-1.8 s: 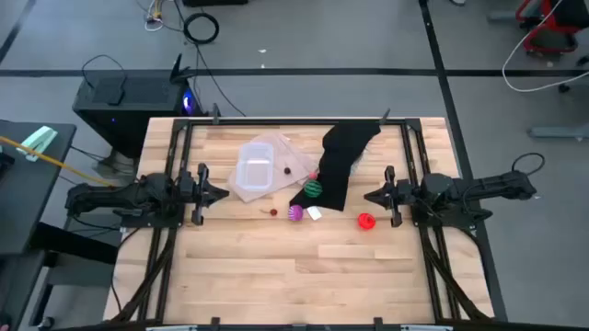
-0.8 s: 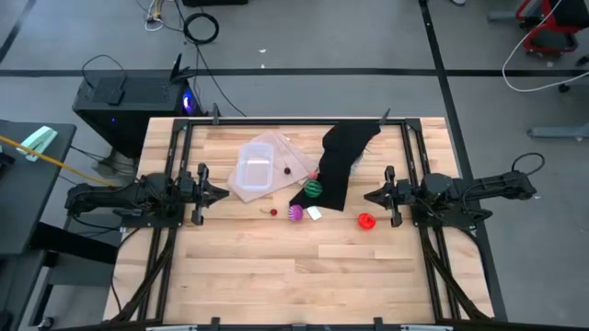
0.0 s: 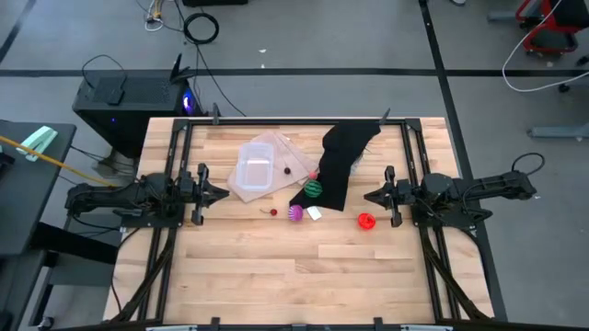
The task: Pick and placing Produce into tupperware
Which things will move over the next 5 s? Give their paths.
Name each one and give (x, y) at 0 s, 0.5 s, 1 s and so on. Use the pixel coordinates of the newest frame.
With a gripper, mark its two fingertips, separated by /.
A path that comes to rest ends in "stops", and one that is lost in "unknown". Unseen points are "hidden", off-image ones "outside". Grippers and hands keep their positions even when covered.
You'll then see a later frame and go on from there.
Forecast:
robot's left gripper: (230, 193)/(230, 195) (230, 193)/(230, 195) (230, 193)/(230, 195) (230, 193)/(230, 195) (230, 193)/(230, 195) (230, 193)/(230, 195) (230, 193)/(230, 195) (220, 182)/(219, 185) (170, 150)/(170, 153) (138, 116)/(138, 119) (179, 100)/(179, 101)
robot's right gripper: (364, 197)/(363, 196) (364, 197)/(363, 196) (364, 197)/(363, 196) (364, 197)/(363, 196) (364, 197)/(363, 196) (364, 197)/(363, 196) (364, 197)/(363, 196) (369, 185)/(368, 184) (396, 144)/(395, 144) (421, 110)/(421, 109) (429, 79)/(429, 78)

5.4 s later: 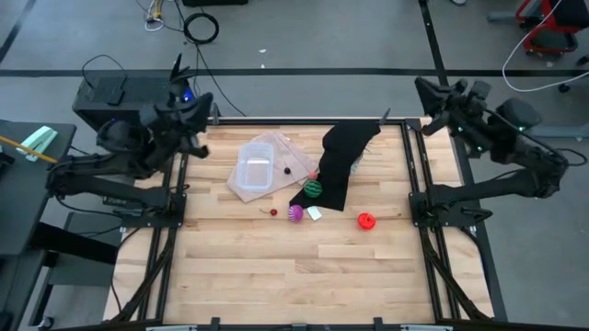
robot's left gripper: (214, 93)/(215, 94) (232, 92)/(232, 93) (233, 91)/(234, 93) (253, 113)/(253, 113) (263, 124)/(265, 130) (270, 143)/(273, 158) (278, 165)/(280, 177) (276, 165)/(279, 178) (272, 167)/(275, 179) (266, 168)/(268, 181) (265, 169)/(267, 181)
robot's right gripper: (412, 81)/(413, 80) (406, 89)/(407, 88) (376, 93)/(377, 91) (385, 90)/(385, 90) (382, 94)/(383, 90) (369, 117)/(375, 107) (366, 152)/(371, 142) (373, 194)/(378, 179) (374, 220)/(377, 205) (369, 229)/(367, 208) (375, 232)/(360, 214)

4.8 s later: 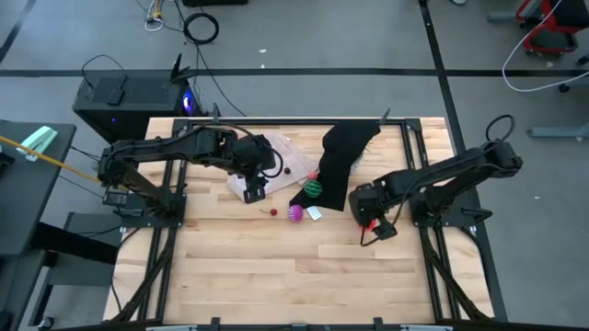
red toy tomato: (366, 221) (366, 221) (366, 221) (367, 221) hidden hidden hidden hidden (301, 167) (289, 167) (280, 165)
robot's left gripper: (265, 168)/(267, 182) (265, 169)/(267, 181) (265, 169)/(267, 181) (265, 169)/(267, 181) (265, 169)/(267, 181) (264, 169)/(266, 181) (264, 169)/(266, 181) (250, 132)/(254, 144) (232, 119)/(236, 132) (197, 95)/(204, 108) (190, 99)/(197, 112)
robot's right gripper: (373, 232)/(362, 211) (370, 232)/(354, 215) (372, 234)/(356, 219) (369, 231)/(357, 218) (366, 227)/(354, 214) (364, 216)/(351, 202) (361, 209)/(350, 192) (345, 204)/(334, 187) (300, 178)/(293, 160) (288, 177)/(283, 159) (275, 175)/(271, 157)

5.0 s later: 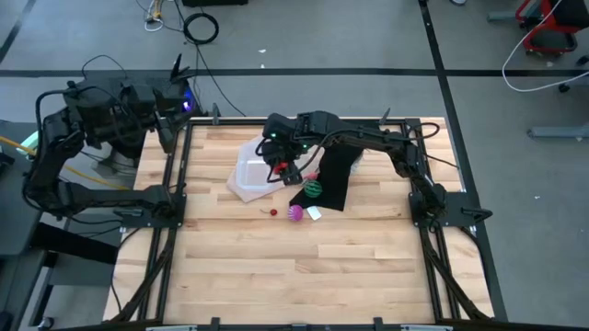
red toy tomato: (280, 165) (243, 139) (248, 156) (252, 163) (255, 170) (256, 173) (257, 172) (253, 162) stops
robot's left gripper: (190, 99)/(197, 112) (190, 99)/(197, 112) (190, 100)/(197, 113) (190, 102)/(196, 115) (190, 103)/(196, 115) (190, 103)/(196, 115) (190, 103)/(196, 115) (190, 103)/(197, 115) (190, 102)/(197, 115) (206, 104)/(211, 116) (217, 105)/(221, 118)
robot's right gripper: (275, 175)/(271, 157) (240, 148)/(243, 130) (244, 168)/(246, 152) (249, 174)/(251, 158) (252, 184)/(252, 168) (254, 186)/(254, 170) (254, 188)/(254, 170) (256, 175)/(258, 156) (287, 161)/(288, 144) (303, 180)/(302, 164) (315, 199)/(312, 182)

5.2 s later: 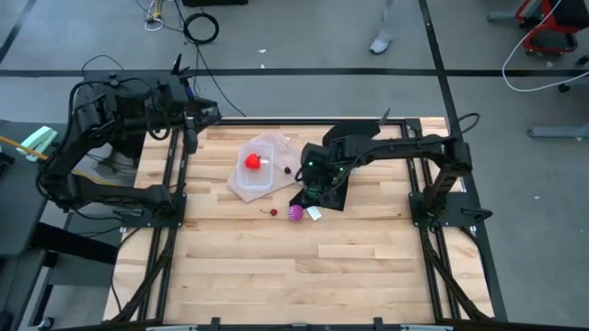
robot's right gripper: (316, 200)/(314, 183) (316, 204)/(308, 185) (310, 196)/(302, 173) (309, 197)/(301, 174) (309, 199)/(303, 176) (313, 198)/(307, 175) (308, 197)/(304, 174) (311, 200)/(306, 179) (312, 204)/(306, 183) stops

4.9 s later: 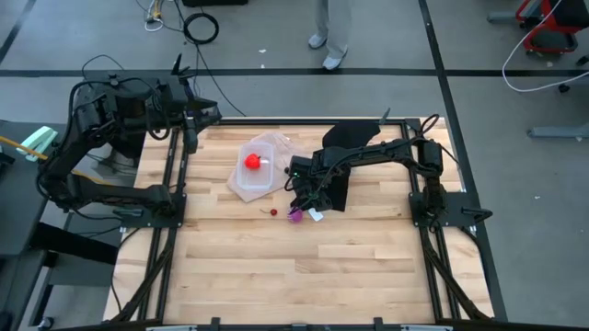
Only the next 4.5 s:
green striped toy watermelon: (313, 191) (313, 191) (313, 191) (311, 191) hidden hidden (256, 162) (244, 164) (250, 168) (252, 170)
robot's right gripper: (313, 205)/(307, 185) (312, 204)/(307, 185) (312, 202)/(307, 186) (312, 201)/(307, 186) (300, 197)/(295, 181) (262, 173)/(259, 154) (253, 171)/(254, 153) (241, 171)/(243, 154) (247, 174)/(250, 158) (246, 177)/(249, 162)

